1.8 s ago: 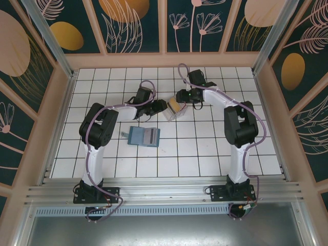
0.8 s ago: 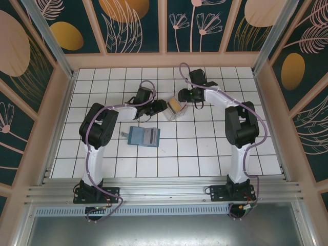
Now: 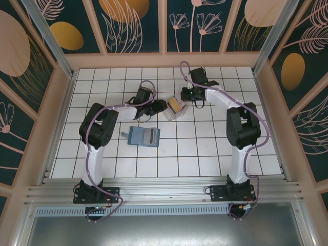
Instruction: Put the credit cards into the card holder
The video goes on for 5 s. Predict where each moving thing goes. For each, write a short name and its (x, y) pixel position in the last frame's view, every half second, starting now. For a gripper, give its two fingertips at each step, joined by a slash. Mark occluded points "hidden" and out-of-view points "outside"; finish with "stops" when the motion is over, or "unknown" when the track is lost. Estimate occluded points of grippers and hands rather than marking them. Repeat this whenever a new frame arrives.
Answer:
blue card holder: (143, 137) (143, 137) (143, 137) (143, 137) (143, 137) (143, 137) (145, 137) (148, 136) (150, 136) stops
pale pink patterned card: (180, 99) (178, 100) (177, 102) (157, 125) (151, 133) stops
robot's left gripper: (160, 110)/(166, 107) (159, 110)/(166, 107) (154, 105)/(161, 101) (131, 123)/(138, 120) (124, 134)/(130, 132) (126, 138)/(127, 137) (128, 139)/(129, 138) (131, 140)/(131, 140) (134, 141)/(135, 141) stops
robot's right gripper: (183, 97)/(185, 97) (184, 92)/(184, 92) (182, 97)/(183, 97) (160, 124)/(160, 124) (153, 130)/(153, 130) (153, 132)/(153, 132) stops

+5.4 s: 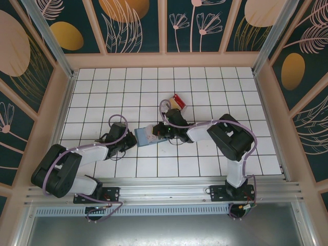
pale pink patterned card: (151, 133) (151, 133) (151, 134) (150, 134) (147, 135) (146, 136) (146, 136) (146, 136) (146, 136) (147, 139) (149, 137)
robot's left gripper: (135, 141)/(136, 140) (136, 140)/(137, 140) (137, 141)/(138, 141) (138, 141)/(138, 141) (138, 141)/(138, 140) (137, 141)/(138, 141) (135, 132)/(137, 131) (135, 119)/(138, 118) (140, 123)/(142, 123) (135, 136)/(137, 135) (138, 142)/(141, 141)
robot's right gripper: (153, 132)/(153, 132) (150, 132)/(150, 132) (152, 132)/(154, 133) (154, 131)/(156, 131) (151, 133)/(153, 133) (150, 133)/(151, 133) (153, 126)/(155, 126) (163, 134)/(165, 134) (166, 138)/(168, 139) (163, 137)/(165, 137) (154, 126)/(156, 126)

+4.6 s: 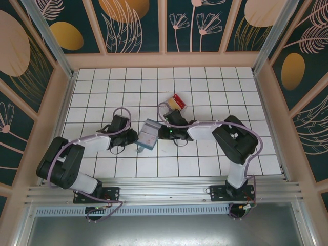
blue card holder: (150, 134) (145, 133) (143, 135) (141, 136) stops
robot's left gripper: (134, 138)/(137, 137) (141, 144)/(143, 143) (143, 145)/(146, 144) (147, 143)/(150, 142) (146, 138)/(149, 137) (150, 125)/(154, 124) (157, 109)/(161, 108) (160, 107)/(165, 106) (162, 108)/(166, 106) (164, 108)/(168, 107) (164, 110)/(168, 109)
robot's right gripper: (160, 134)/(162, 134) (152, 125)/(154, 125) (147, 125)/(149, 124) (145, 127)/(147, 126) (150, 115)/(154, 115) (169, 106)/(173, 106) (182, 102)/(186, 102) (183, 101)/(190, 101) (180, 98)/(187, 99) (179, 100)/(186, 100) (181, 102)/(188, 102)

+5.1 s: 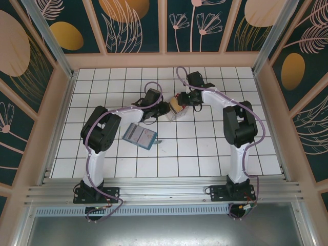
red VIP card: (181, 101) (181, 101) (181, 100) (181, 100) (181, 100) (181, 98) (180, 98) (160, 126) (153, 134) (152, 131) (151, 123)
robot's left gripper: (164, 110)/(168, 109) (164, 110)/(168, 108) (164, 110)/(168, 108) (164, 110)/(168, 108) (164, 110)/(168, 108) (164, 111)/(168, 109) (161, 105)/(166, 102) (132, 120)/(138, 117) (119, 137)/(125, 135) (125, 142)/(129, 140) (128, 137)/(133, 134)
robot's right gripper: (181, 102)/(188, 102) (181, 101)/(189, 101) (182, 100)/(190, 99) (183, 99)/(188, 99) (184, 98)/(186, 98) (184, 95)/(185, 94) (182, 95)/(183, 95) (163, 125)/(163, 125) (156, 136)/(156, 136) (157, 131)/(158, 131) (158, 127)/(158, 127)

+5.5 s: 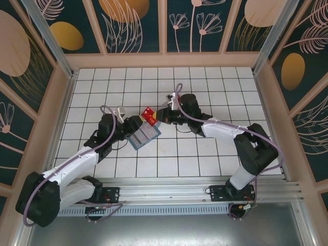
red VIP card: (150, 116) (150, 116) (150, 115) (150, 115) (150, 115) (152, 117) (152, 117) (153, 116) (146, 110) (144, 111) (146, 115)
robot's left gripper: (140, 122)/(143, 119) (144, 120)/(146, 117) (143, 118)/(145, 115) (144, 116)/(146, 114) (144, 113)/(144, 113) (146, 115)/(146, 114) (147, 114)/(147, 114) (145, 117)/(147, 115) (132, 133)/(136, 129) (129, 147)/(134, 143) (130, 149)/(134, 144)
robot's right gripper: (154, 116)/(154, 116) (153, 116)/(153, 116) (155, 114)/(155, 114) (154, 115)/(154, 115) (154, 115)/(156, 117) (159, 109)/(161, 111) (156, 113)/(157, 114) (156, 115)/(156, 115) (150, 104)/(150, 104) (145, 110)/(145, 110) (148, 113)/(148, 113)

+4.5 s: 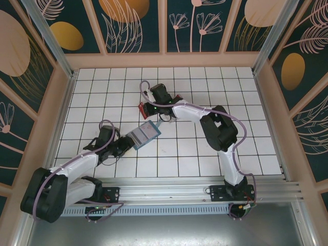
red VIP card: (144, 111) (146, 115) (150, 115) (149, 117) (150, 129) (150, 132) (149, 133) (148, 133) (147, 134) (145, 134) (142, 134)
robot's left gripper: (129, 147)/(134, 143) (130, 148)/(134, 144) (131, 148)/(135, 144) (128, 143)/(133, 140) (127, 138)/(131, 136) (129, 138)/(132, 136) stops
robot's right gripper: (145, 110)/(145, 109) (148, 113)/(148, 113) (151, 114)/(151, 114) (151, 116)/(151, 116) (153, 127)/(153, 127) (152, 130)/(152, 130) (152, 131)/(152, 131) (151, 131)/(151, 131) (150, 132)/(150, 132) (148, 133)/(148, 133) (144, 133)/(144, 133)

